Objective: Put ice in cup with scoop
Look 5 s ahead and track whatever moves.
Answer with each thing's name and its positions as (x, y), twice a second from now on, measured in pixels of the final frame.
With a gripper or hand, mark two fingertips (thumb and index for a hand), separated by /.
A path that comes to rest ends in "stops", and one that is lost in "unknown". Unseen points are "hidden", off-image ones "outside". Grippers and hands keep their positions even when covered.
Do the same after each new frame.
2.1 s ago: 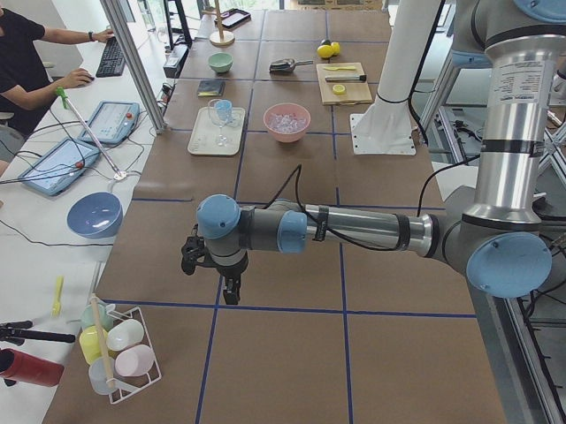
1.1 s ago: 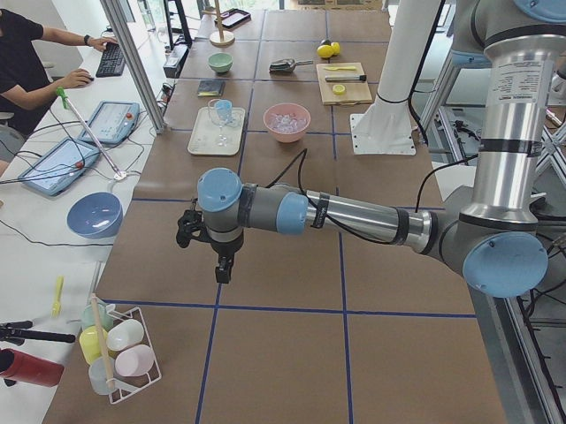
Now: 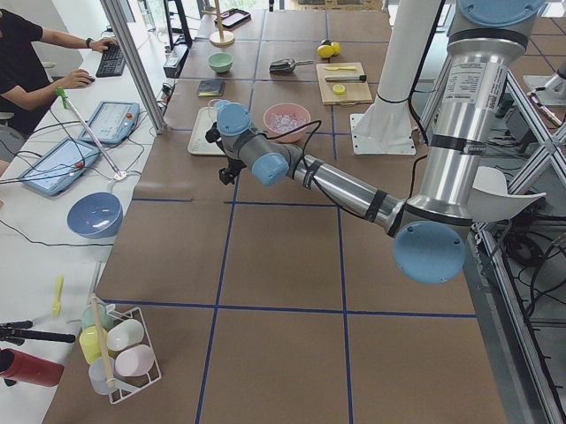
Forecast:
metal scoop: (287, 65) (287, 65) (287, 65) (287, 65) (287, 65) (287, 65) (287, 65) (287, 65) (282, 60) (271, 49) (262, 39)
hand on the right: (107, 49)/(118, 43) (107, 49)/(118, 43) (107, 49)/(118, 43) (107, 49)/(118, 44) (106, 52)/(118, 47) (93, 60)/(104, 57) (76, 70)/(85, 68) (70, 74)/(77, 74) stops
robot's left gripper: (233, 182)/(253, 165) (255, 160)/(277, 148) (267, 148)/(290, 142) (266, 149)/(289, 147) (264, 154)/(287, 151) (264, 154)/(287, 152) (264, 154)/(287, 152) (264, 154)/(286, 152) (265, 153)/(287, 150) (265, 151)/(287, 148) (268, 148)/(291, 145)
robot's right gripper: (271, 10)/(271, 4) (271, 31)/(272, 24) (283, 43)/(285, 37) (295, 59)/(297, 51) (301, 63)/(302, 54) (302, 66)/(302, 57) (302, 69)/(302, 62) (302, 68)/(302, 64) (301, 64)/(301, 62) (290, 48)/(290, 47) (278, 44)/(278, 42)

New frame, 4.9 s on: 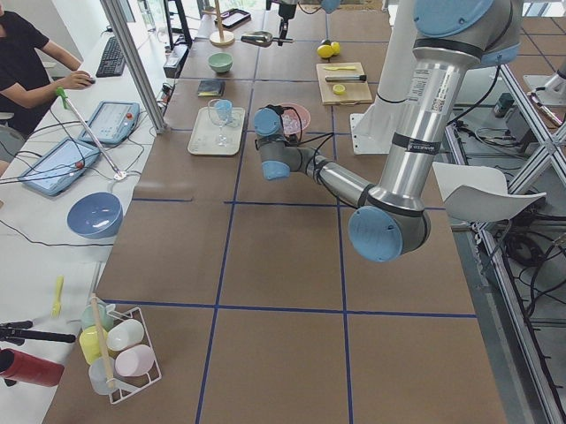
metal scoop: (262, 39) (261, 43) (260, 47) (265, 51) (274, 55) (277, 59) (281, 64) (284, 70) (285, 77) (287, 84) (289, 92)
robot's left gripper: (268, 148)/(290, 145) (272, 147)/(294, 144) (272, 145)/(294, 143) (272, 144)/(294, 142) (275, 142)/(296, 140) stops
robot's right gripper: (279, 44)/(279, 42) (275, 47)/(275, 44) (273, 45)/(271, 42) (279, 44)/(276, 41) (287, 41)/(283, 39) (293, 46)/(289, 44) (293, 47)/(288, 45) (291, 50)/(287, 49) (292, 54)/(287, 53) (293, 60)/(288, 60) (294, 65)/(289, 64)

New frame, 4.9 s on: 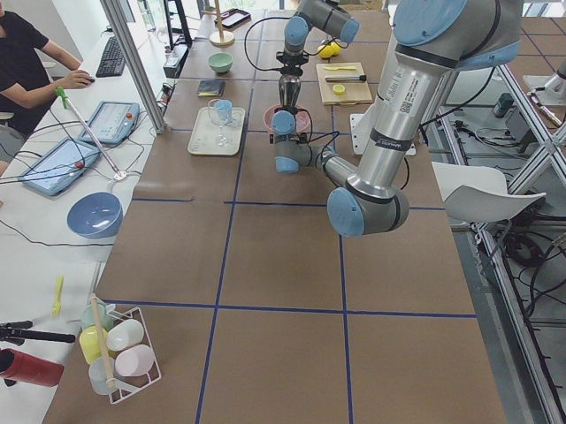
metal scoop: (289, 91) (290, 97) (290, 100) (290, 103) (290, 105) (289, 105) (287, 105) stops
robot's right gripper: (294, 64)/(289, 64) (294, 69)/(289, 69) (294, 72)/(290, 72) (293, 78)/(289, 78) (293, 80)/(288, 80) (292, 83)/(287, 83) (291, 86)/(286, 86) (288, 91)/(283, 91) (287, 93)/(282, 93) (287, 96)/(282, 95) (287, 98)/(283, 98)

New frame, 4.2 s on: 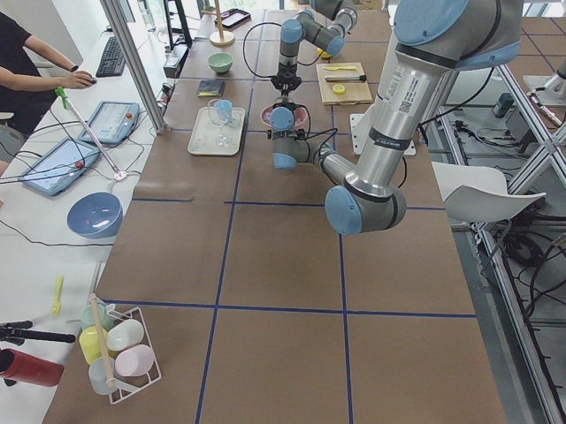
metal scoop: (284, 105) (284, 105) (283, 105) (283, 104) (279, 96) (274, 87) (263, 74) (252, 64) (244, 62) (240, 66) (236, 71)
hand on the left: (88, 75)/(96, 80) (87, 75)/(96, 80) (87, 74)/(96, 79) (87, 73)/(96, 78) (87, 73)/(95, 78) (87, 73)/(95, 79) (87, 74)/(96, 79) (88, 74)/(96, 79) (84, 75)/(93, 79) (75, 78)/(83, 77) (65, 80)/(73, 75)
robot's left gripper: (277, 137)/(297, 137) (276, 138)/(296, 137) (276, 138)/(296, 138) (276, 138)/(296, 137) (271, 140)/(292, 139) (257, 148)/(278, 147) (236, 159)/(258, 156) (204, 174)/(227, 168) (196, 193)/(218, 182) (194, 212)/(216, 199) (193, 219)/(215, 205)
robot's right gripper: (286, 95)/(282, 94) (287, 97)/(283, 96) (287, 99)/(283, 98) (286, 97)/(282, 96) (284, 91)/(279, 91) (280, 81)/(275, 81) (273, 70)/(268, 70) (265, 58)/(261, 56) (263, 54)/(260, 52) (255, 60)/(252, 58) (254, 64)/(251, 62)

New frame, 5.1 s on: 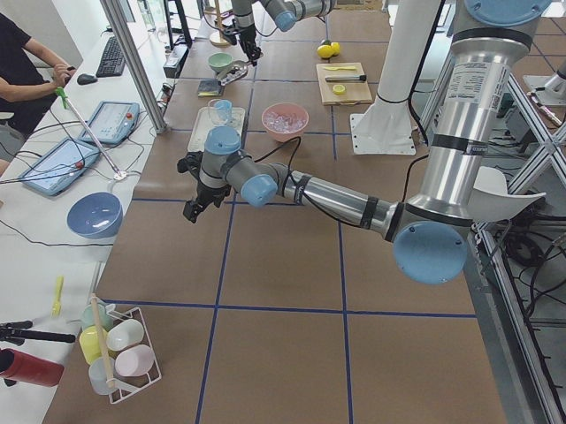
metal scoop: (235, 72) (235, 76) (235, 80) (235, 84) (235, 84) (234, 84) (234, 83) (235, 76) (238, 51) (243, 40) (253, 41)
hand on the left: (64, 80)/(72, 75) (64, 79)/(71, 76) (64, 78)/(71, 77) (64, 77)/(71, 78) (63, 74)/(71, 77) (62, 71)/(72, 76) (68, 67)/(76, 71) (72, 63)/(79, 67) (70, 63)/(78, 66) stops
hand on the right: (68, 71)/(75, 72) (65, 69)/(72, 71) (61, 68)/(68, 70) (59, 67)/(66, 70) (63, 68)/(71, 70) (67, 68)/(75, 70) (71, 65)/(79, 65) stops
robot's right gripper: (255, 64)/(252, 62) (262, 67)/(260, 65) (258, 72)/(255, 70) (254, 74)/(252, 71) (252, 74)/(250, 72) (254, 72)/(252, 69) (255, 70)/(253, 68) (255, 68)/(252, 66) (258, 45)/(256, 42) (262, 34)/(260, 31) (270, 33)/(269, 30)

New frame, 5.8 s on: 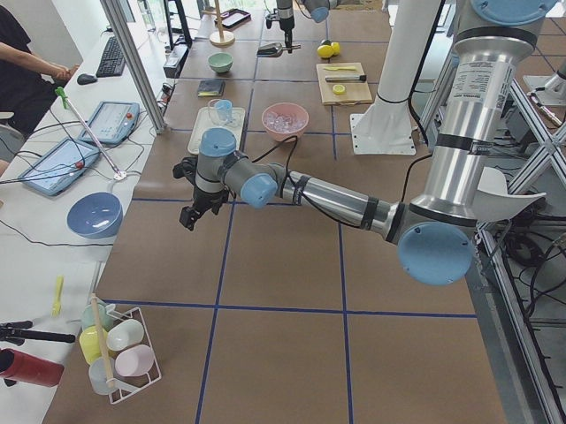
metal scoop: (274, 50) (284, 59) (285, 62) stops
robot's left gripper: (191, 228)/(214, 214) (191, 229)/(214, 215) (191, 229)/(214, 215) (191, 230)/(214, 215) (192, 232)/(215, 217) (201, 245)/(223, 229) (215, 265)/(232, 242) (237, 301)/(246, 270) (246, 304)/(250, 271) (241, 306)/(245, 273) (239, 311)/(242, 278)
robot's right gripper: (290, 52)/(290, 49) (300, 61)/(300, 59) (302, 65)/(302, 62) (301, 66)/(302, 59) (287, 60)/(289, 51) (269, 46)/(271, 36) (271, 26)/(270, 17) (279, 17)/(277, 10) (281, 14)/(278, 7) stops

